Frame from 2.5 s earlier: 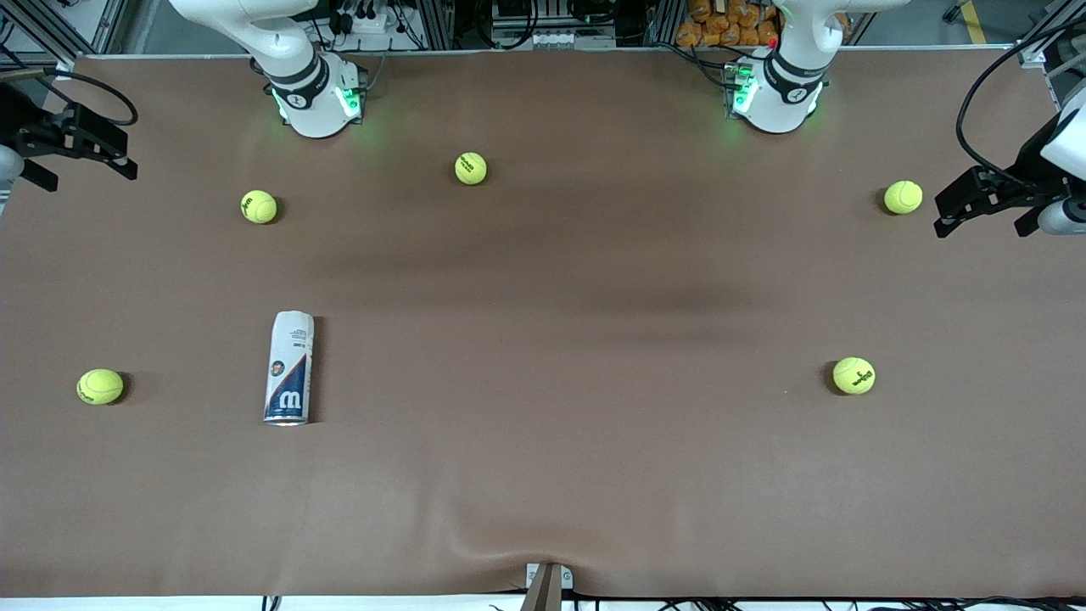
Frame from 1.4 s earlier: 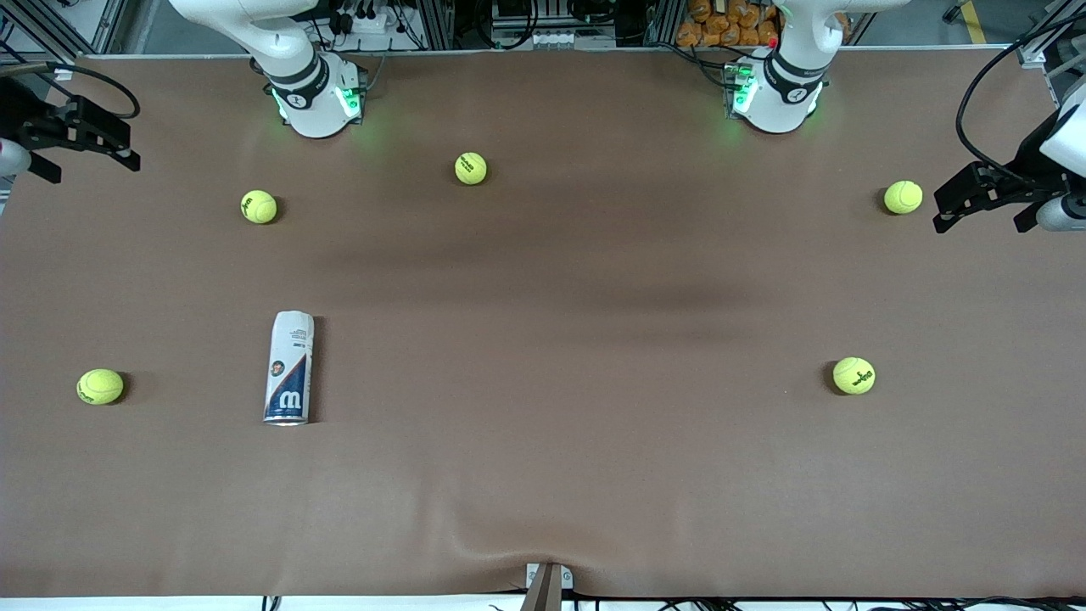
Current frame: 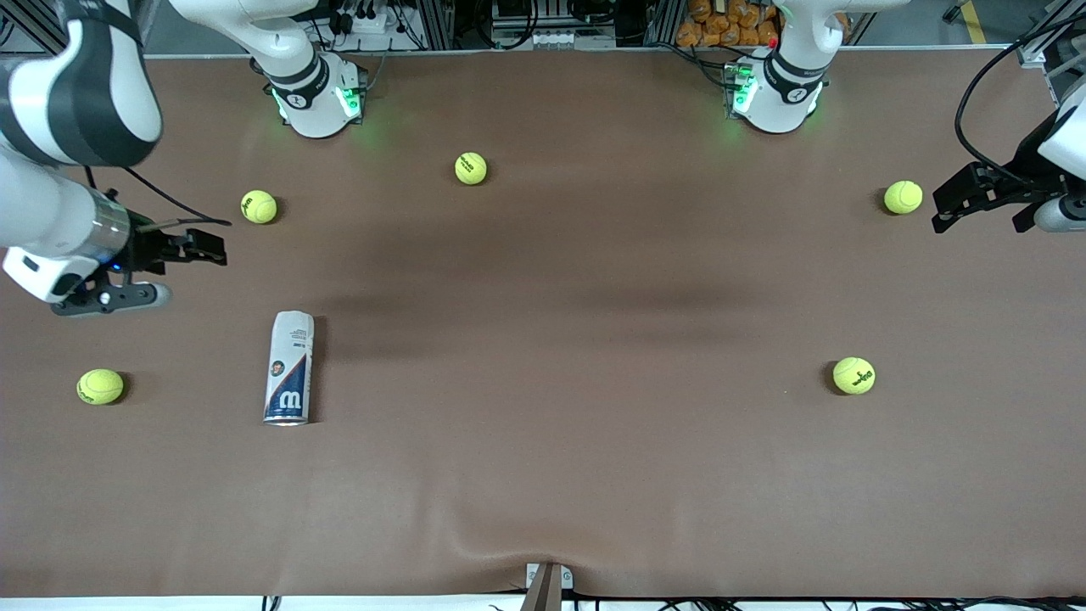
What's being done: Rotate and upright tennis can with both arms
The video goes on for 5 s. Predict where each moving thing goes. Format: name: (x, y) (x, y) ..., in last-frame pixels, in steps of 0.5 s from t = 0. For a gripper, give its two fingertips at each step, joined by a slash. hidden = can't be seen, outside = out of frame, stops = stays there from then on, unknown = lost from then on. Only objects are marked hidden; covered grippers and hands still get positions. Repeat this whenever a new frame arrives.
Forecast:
white and blue tennis can: (290, 368) (290, 368) (290, 368) (290, 368) (290, 368) (290, 368) (290, 368) (290, 368) (292, 368) (333, 363) (424, 347)
robot's right gripper: (166, 269)/(223, 260) (198, 298)/(251, 290) (219, 321)/(269, 315) (242, 336)/(290, 331) (263, 347)/(309, 341) (264, 351)/(310, 346) (268, 355)/(313, 350) (271, 357)/(313, 352) (275, 357)/(312, 353) (303, 353)/(341, 345) (395, 341)/(429, 317)

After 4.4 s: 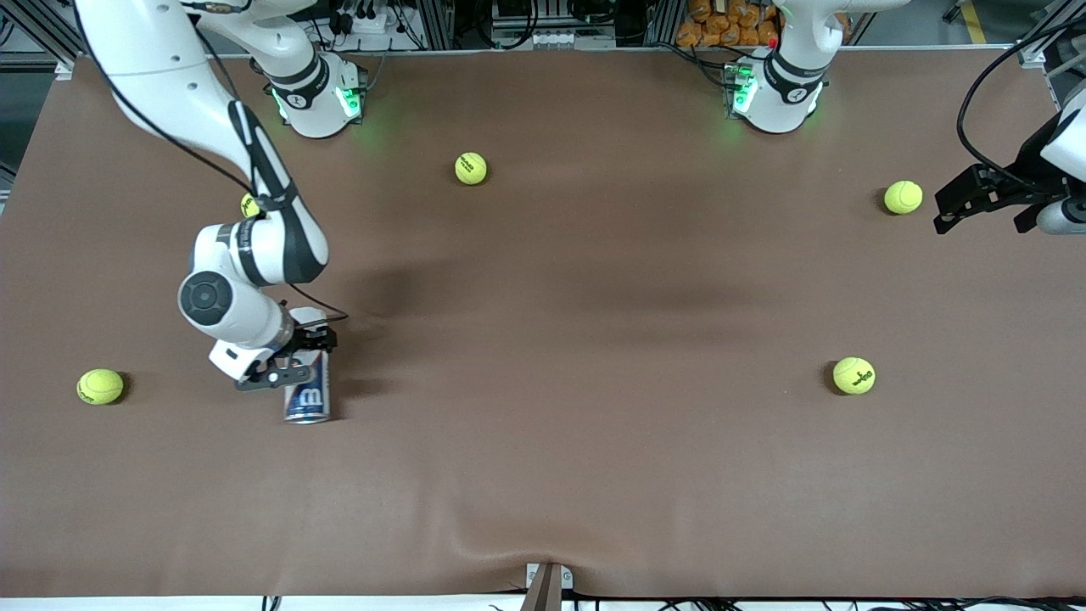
white and blue tennis can: (307, 365) (397, 357) (491, 322) (515, 288) (535, 294) (547, 303) (550, 301) (550, 294) (550, 288) (550, 280) (550, 278)
robot's left gripper: (941, 229)/(1015, 226) (941, 229)/(1015, 226) (937, 233)/(1010, 231) (916, 245)/(986, 244) (908, 258)/(977, 257) (885, 272)/(950, 272) (815, 278)/(870, 283) (760, 283)/(802, 288) (725, 292)/(755, 299) (694, 286)/(713, 297) (672, 272)/(686, 283)
robot's right gripper: (288, 355)/(326, 348) (366, 345)/(402, 326) (454, 324)/(477, 290) (496, 300)/(502, 263) (517, 312)/(518, 276) (531, 324)/(531, 284) (540, 327)/(539, 286) (500, 295)/(505, 245) (242, 348)/(284, 293) (64, 355)/(131, 316) (58, 301)/(130, 289)

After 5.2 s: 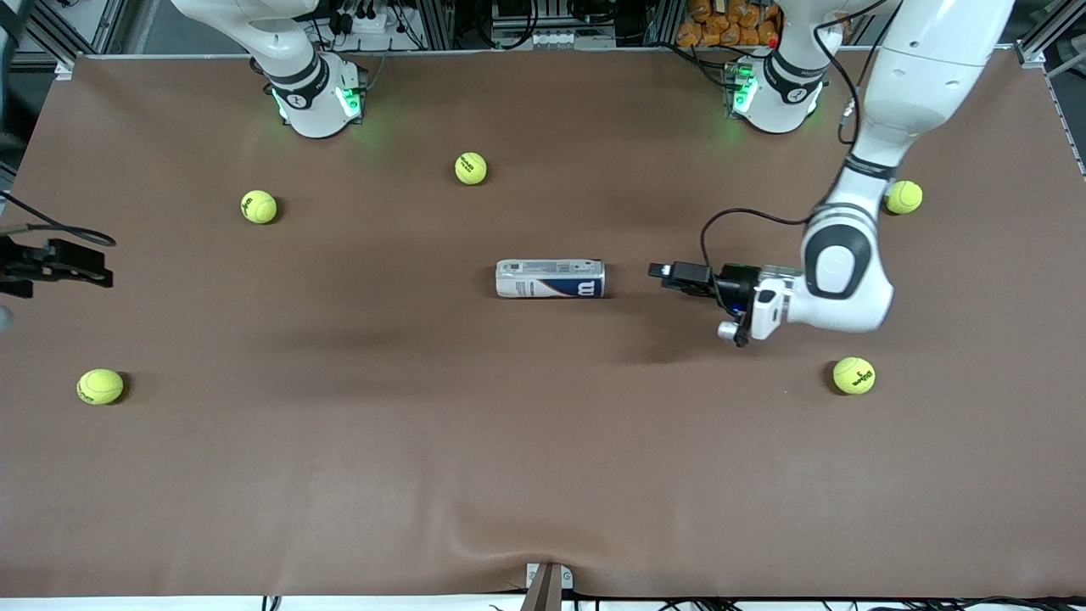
white and blue tennis can: (550, 278) (550, 288) (550, 285) (550, 286) (549, 287) (543, 290) (519, 286) (514, 282) (513, 254) (526, 242) (539, 245)
robot's left gripper: (649, 271)/(661, 281) (623, 271)/(638, 279) (608, 275)/(622, 284) (590, 273)/(605, 281) (582, 283)/(592, 289) (574, 292)/(575, 292) (540, 286)/(541, 286) (522, 282)/(524, 282) (504, 240)/(507, 239) (510, 226)/(513, 226) (521, 243)/(524, 242)
robot's right gripper: (34, 290)/(108, 280) (30, 271)/(102, 270) (35, 231)/(105, 231) (21, 196)/(93, 199) (5, 193)/(78, 197) (8, 194)/(82, 193) (11, 195)/(86, 192) (11, 195)/(86, 193) (18, 190)/(91, 188) stops

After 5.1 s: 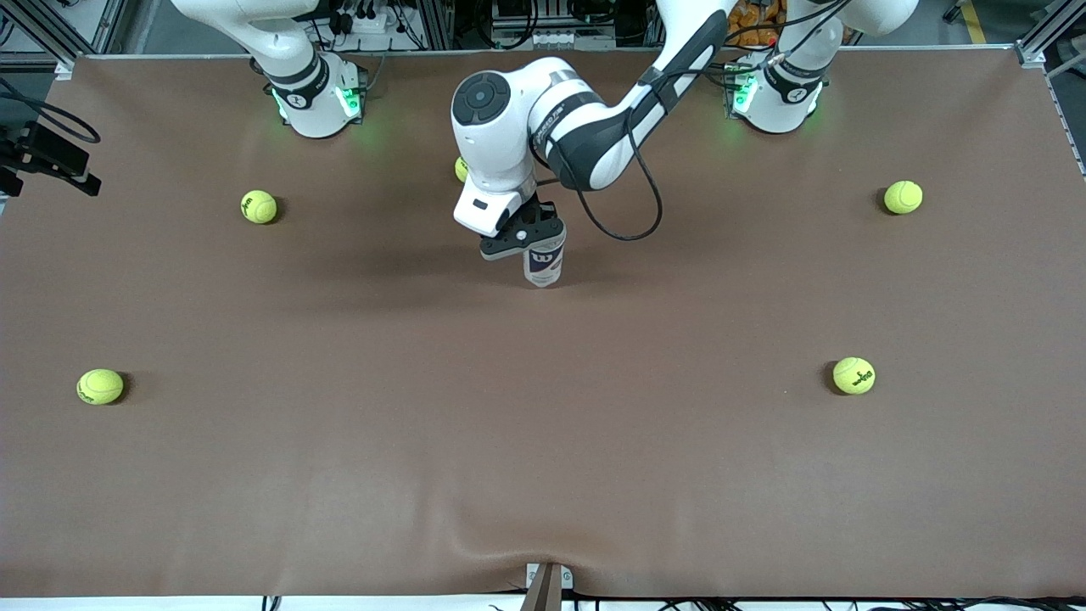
robot's left gripper: (522, 244)/(524, 243) (521, 247)/(528, 245) (514, 249)/(534, 243) (502, 245)/(545, 231) (514, 243)/(564, 225) (578, 285)/(633, 262) (681, 326)/(742, 312) (789, 300)/(860, 295) (824, 234)/(900, 232) (886, 215)/(963, 215) (920, 224)/(997, 228)

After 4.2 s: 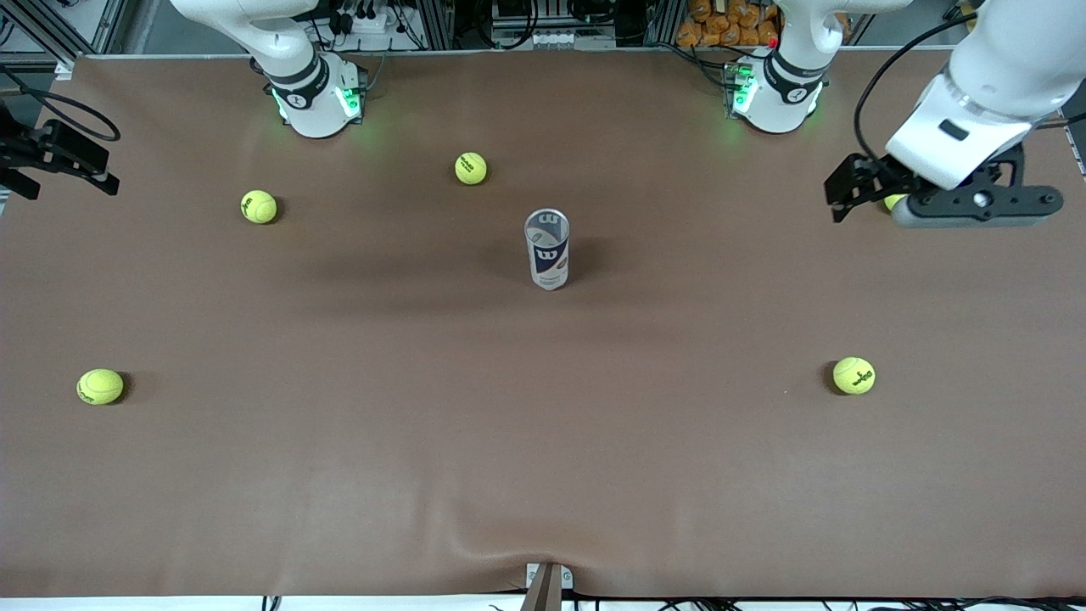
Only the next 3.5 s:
robot's left gripper: (840, 216)/(916, 215) (896, 222)/(973, 223) (928, 224)/(1005, 230) (936, 224)/(1014, 230) (939, 227)/(1016, 229) (954, 232)/(1028, 228) stops

